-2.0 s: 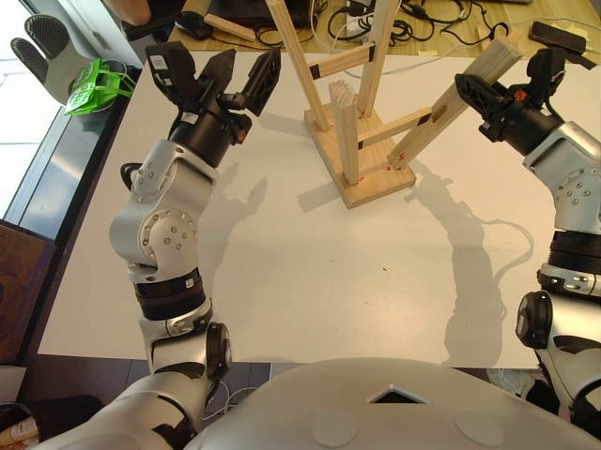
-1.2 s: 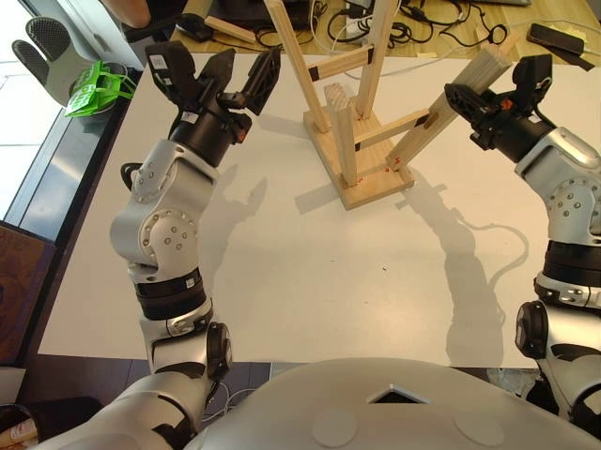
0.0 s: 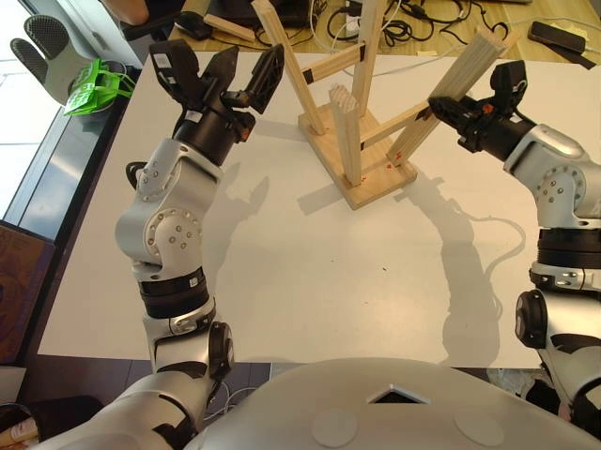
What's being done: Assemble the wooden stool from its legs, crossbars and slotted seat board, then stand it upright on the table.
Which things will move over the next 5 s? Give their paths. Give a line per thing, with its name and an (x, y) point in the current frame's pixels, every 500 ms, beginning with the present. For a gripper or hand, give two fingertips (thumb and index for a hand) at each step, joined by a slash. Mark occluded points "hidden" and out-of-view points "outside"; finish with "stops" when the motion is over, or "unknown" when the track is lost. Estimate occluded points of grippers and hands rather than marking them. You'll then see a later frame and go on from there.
right gripper: (429, 99)/(446, 99) (436, 81)/(455, 83) (442, 68)/(463, 70) (449, 70)/(470, 71) (449, 70)/(471, 72) (449, 66)/(472, 69) (450, 61)/(474, 65) (451, 58)/(475, 62) (453, 56)/(477, 61) (444, 61)/(467, 62) (441, 56)/(464, 57)

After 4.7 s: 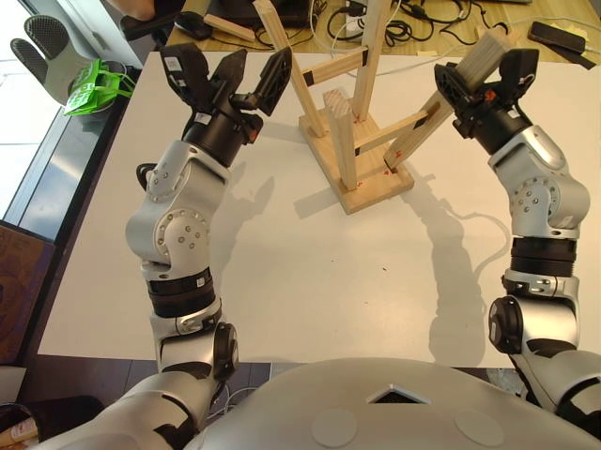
right gripper: (437, 66)/(459, 65) (443, 50)/(467, 51) (450, 35)/(475, 37) (441, 39)/(469, 41) (454, 21)/(484, 27) (442, 45)/(471, 50) (437, 59)/(465, 65) (446, 55)/(475, 62) (452, 51)/(481, 58) (450, 51)/(479, 58) (449, 57)/(477, 62)

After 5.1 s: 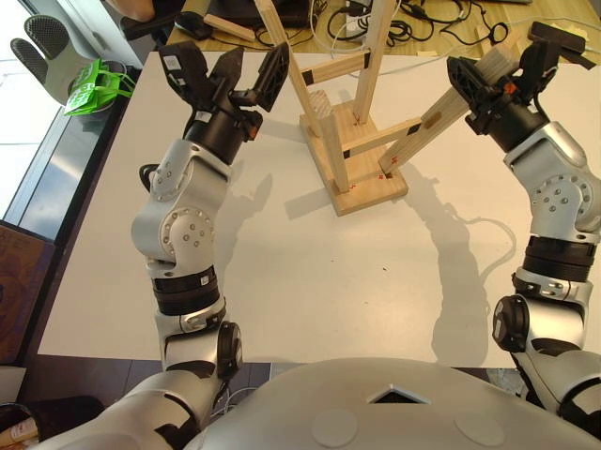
wooden stool leg: (448, 109) (449, 112) (445, 108) (446, 107) (448, 109) (449, 107) (450, 106) (448, 106) (441, 108) (439, 108) (434, 112)
left gripper: (241, 46)/(286, 42) (240, 44)/(285, 39) (239, 44)/(285, 39) (239, 44)/(284, 39) (239, 44)/(284, 39) (240, 44)/(285, 39) (241, 44)/(286, 39) (244, 41)/(289, 35) (242, 36)/(287, 26) (203, 17)/(250, 0) (223, 23)/(269, 0)
right gripper: (449, 58)/(477, 63) (450, 67)/(476, 71) (441, 66)/(464, 68) (438, 68)/(461, 68) (439, 70)/(462, 69) (440, 62)/(468, 64) (464, 7)/(497, 9) (451, 0)/(488, 0) outside (503, 51)/(558, 44) (438, 74)/(480, 56)
hand on the left: outside outside outside outside outside outside (74, 19)/(76, 35) (58, 51)/(59, 64) (20, 121)/(23, 136) outside outside
hand on the right: outside outside outside outside outside outside outside outside outside (67, 9)/(47, 46) (55, 23)/(36, 55)

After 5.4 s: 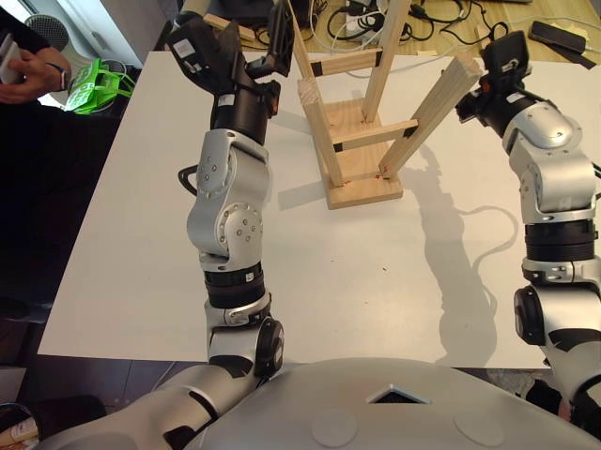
wooden stool leg: (430, 115) (426, 119) (422, 122) (433, 114) (433, 115) (433, 114) (438, 113) (437, 116) (438, 116) (446, 111) (453, 107)
left gripper: (235, 21)/(281, 0) (249, 22)/(301, 0) (240, 24)/(291, 0) (260, 23)/(312, 3) (263, 24)/(315, 3) (263, 24)/(314, 2) (273, 24)/(324, 2) (250, 11)/(305, 1) (238, 4)/(296, 4) (271, 23)/(328, 22) (294, 36)/(349, 34)
right gripper: (442, 71)/(483, 53) (431, 70)/(472, 50) (436, 68)/(470, 46) outside (415, 8)/(454, 0) (432, 0)/(472, 0) (413, 0)/(449, 0) outside outside outside (492, 97)/(540, 88)
hand on the left: outside (43, 112)/(59, 121) (41, 116)/(57, 127) (11, 218)/(20, 240) (34, 283)/(46, 293) (2, 341)/(11, 349) outside outside (92, 334)/(60, 366) (85, 274)/(70, 296) (77, 213)/(76, 227)
hand on the right: (10, 64)/(0, 88) outside outside outside outside outside (19, 100)/(6, 150) (24, 102)/(9, 151) (36, 94)/(19, 141) (72, 45)/(56, 84) (101, 6)/(85, 39)

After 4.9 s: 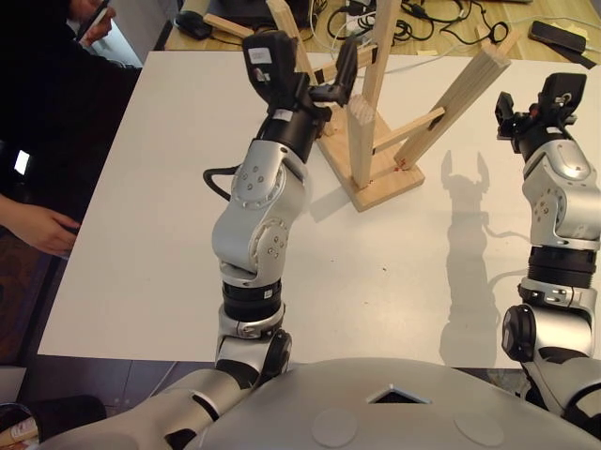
wooden stool leg: (453, 107) (453, 107) (452, 108) (452, 113) (454, 110) (455, 99) (456, 102) (458, 97) (460, 92) (461, 86) (461, 77)
partly assembled wooden stool: (357, 117) (357, 117) (357, 118) (357, 119) (359, 119) (359, 112) (362, 116) (362, 113) (362, 111) (362, 108) (362, 104)
left gripper: (298, 38)/(353, 37) (277, 29)/(334, 20) (260, 20)/(318, 6) (260, 20)/(317, 6) (259, 20)/(316, 6) (259, 20)/(316, 6) (261, 19)/(319, 6) (304, 28)/(360, 21) (346, 36)/(401, 37) (389, 45)/(442, 53) outside
right gripper: (502, 93)/(554, 88) (451, 113)/(486, 86) (408, 133)/(428, 92) (400, 133)/(411, 108) (396, 51)/(409, 33) (386, 118)/(392, 104) (419, 125)/(421, 116) outside outside outside outside
hand on the left: (80, 226)/(78, 240) (67, 159)/(70, 174) (60, 100)/(66, 115) (82, 71)/(88, 85) (122, 48)/(129, 59) outside outside outside outside outside outside

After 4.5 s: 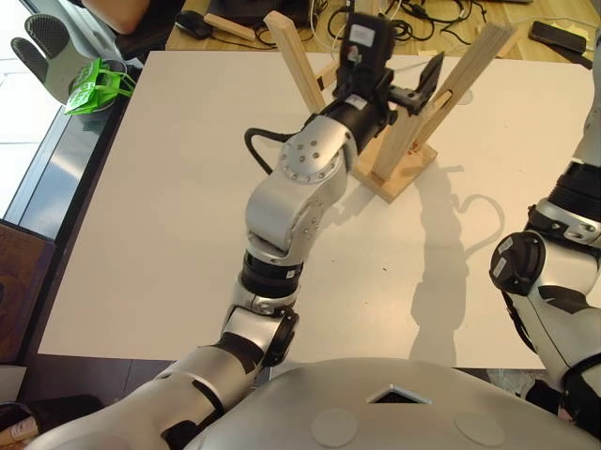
wooden stool leg: (461, 86) (461, 77) (460, 69) (456, 65) (445, 53) stops
partly assembled wooden stool: (362, 108) (362, 104) (362, 101) (367, 104) (383, 115) stops
left gripper: (389, 45)/(442, 53) outside outside (288, 63)/(297, 61) (312, 96)/(317, 101) (270, 142)/(275, 146) (295, 151)/(298, 155) (309, 160)/(311, 165) (321, 167)/(324, 173) (320, 177)/(323, 181) (319, 174)/(322, 179)
right gripper: outside outside outside (576, 43)/(586, 42) (525, 104)/(533, 101) (483, 177)/(487, 169) (455, 173)/(456, 168) (448, 173)/(450, 168) (447, 176)/(449, 171) (439, 186)/(441, 180) (447, 179)/(449, 173)

